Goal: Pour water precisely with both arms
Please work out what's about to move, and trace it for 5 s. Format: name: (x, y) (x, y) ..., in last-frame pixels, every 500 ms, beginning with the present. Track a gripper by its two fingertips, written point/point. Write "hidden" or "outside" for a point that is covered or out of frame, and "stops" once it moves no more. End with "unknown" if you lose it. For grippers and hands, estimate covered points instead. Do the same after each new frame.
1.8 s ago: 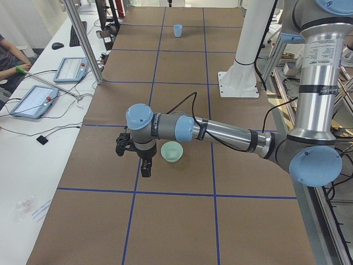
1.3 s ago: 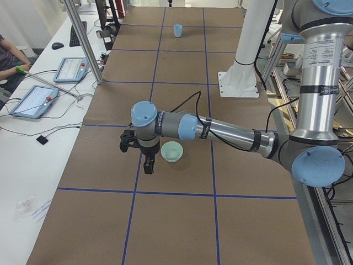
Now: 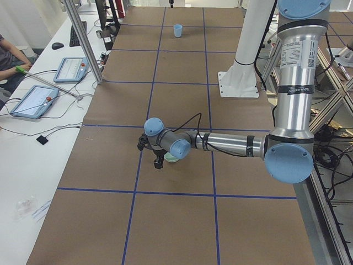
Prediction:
light green bowl: (172, 152) (172, 152) hidden hidden hidden (180, 77) (179, 78) (179, 79) stops
robot's left gripper: (161, 166)/(167, 152) (165, 165)/(170, 154) (168, 159)/(168, 158) (164, 127)/(164, 126) (173, 95)/(173, 95) (180, 82)/(180, 82) (180, 82)/(180, 82) (180, 85)/(180, 85) (180, 86)/(180, 85) (180, 86)/(180, 85) (177, 84)/(177, 76)

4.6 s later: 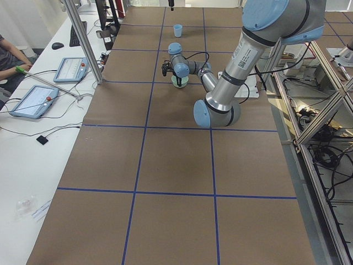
robot's left gripper: (180, 86)/(180, 84) (176, 82)/(176, 73) (172, 81)/(172, 70) (172, 81)/(171, 71) (172, 81)/(171, 70) (172, 81)/(171, 70) (168, 81)/(167, 70) (162, 83)/(162, 72) stops
robot's right gripper: (172, 11)/(170, 6) (171, 12)/(168, 7) (173, 18)/(169, 14) (178, 23)/(174, 20) (182, 23)/(178, 20) (186, 22)/(181, 19) (187, 24)/(181, 21) (187, 27)/(181, 24) (185, 30)/(179, 26) stops

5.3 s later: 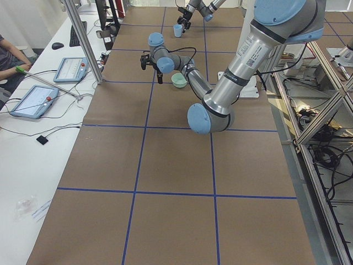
light blue cup: (178, 30) (178, 30) (178, 30) (178, 30) (178, 30) (178, 30) (177, 31) (175, 31) (171, 32) (171, 36) (171, 41)
robot's left gripper: (161, 83)/(161, 72) (161, 83)/(161, 72) (161, 83)/(161, 72) (161, 83)/(161, 72) (161, 83)/(161, 72) (161, 83)/(160, 72) (160, 83)/(160, 72) (160, 83)/(160, 72) (156, 84)/(157, 72) (153, 94)/(155, 83) (152, 111)/(156, 99)
robot's right gripper: (183, 32)/(177, 29) (183, 33)/(177, 29) (182, 34)/(177, 30) (182, 33)/(176, 29) (181, 34)/(175, 29) (181, 34)/(175, 30) (180, 34)/(176, 30) (178, 34)/(174, 31) (174, 36)/(170, 33) (170, 37)/(166, 34) (175, 46)/(170, 43)

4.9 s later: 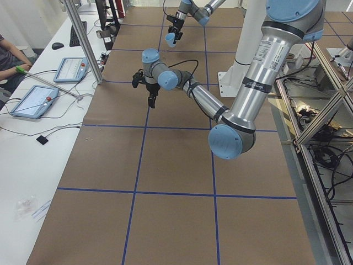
light blue cup: (170, 40) (173, 46) (176, 53) (178, 59) (178, 62) (178, 64) (178, 65) (178, 66) (179, 67) (180, 68) (179, 62)
robot's left gripper: (153, 107)/(156, 96) (149, 119)/(155, 107) (148, 127)/(154, 115) (146, 133)/(153, 121) (143, 137)/(150, 126) (141, 142)/(149, 130) (141, 144)/(149, 132) (141, 145)/(149, 133) (142, 147)/(149, 135) (141, 147)/(149, 135) (140, 144)/(148, 131)
robot's right gripper: (174, 44)/(169, 40) (179, 54)/(173, 50) (182, 60)/(176, 55) (184, 63)/(178, 58) (185, 67)/(178, 62) (185, 67)/(178, 62) (183, 66)/(176, 61) (183, 65)/(176, 60) (183, 65)/(176, 60) (184, 68)/(177, 62) (185, 67)/(179, 61)

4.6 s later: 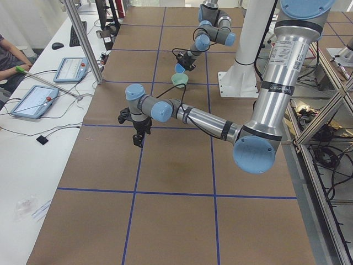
light blue cup: (180, 68) (179, 60) (177, 52) (176, 45) (174, 37) (173, 32) stops
robot's left gripper: (141, 147)/(149, 134) (140, 142)/(148, 130) (140, 139)/(148, 127) (140, 136)/(148, 124) stops
robot's right gripper: (185, 70)/(178, 64) (185, 65)/(179, 59) (184, 57)/(180, 51) (179, 50)/(176, 44) (176, 39)/(174, 35) (175, 36)/(174, 32) stops

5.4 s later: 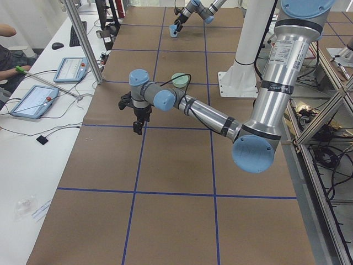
light green bowl: (180, 81) (180, 81) (180, 81) (180, 81) hidden hidden (180, 81) (180, 81) (178, 81) (175, 82) (172, 83)
robot's left gripper: (140, 134)/(147, 122) (140, 134)/(148, 122) (140, 134)/(148, 122) (141, 130)/(147, 118) (153, 110)/(156, 98) (170, 89)/(171, 79) (175, 85)/(176, 76) (178, 87)/(178, 80) (179, 87)/(179, 83) (180, 87)/(180, 85) (175, 83)/(175, 83)
robot's right gripper: (174, 34)/(173, 29) (176, 32)/(174, 27) (181, 30)/(179, 26) (184, 27)/(182, 23) (181, 19)/(179, 16) (172, 14)/(170, 10) (168, 9)/(165, 4) (166, 6)/(163, 2) stops

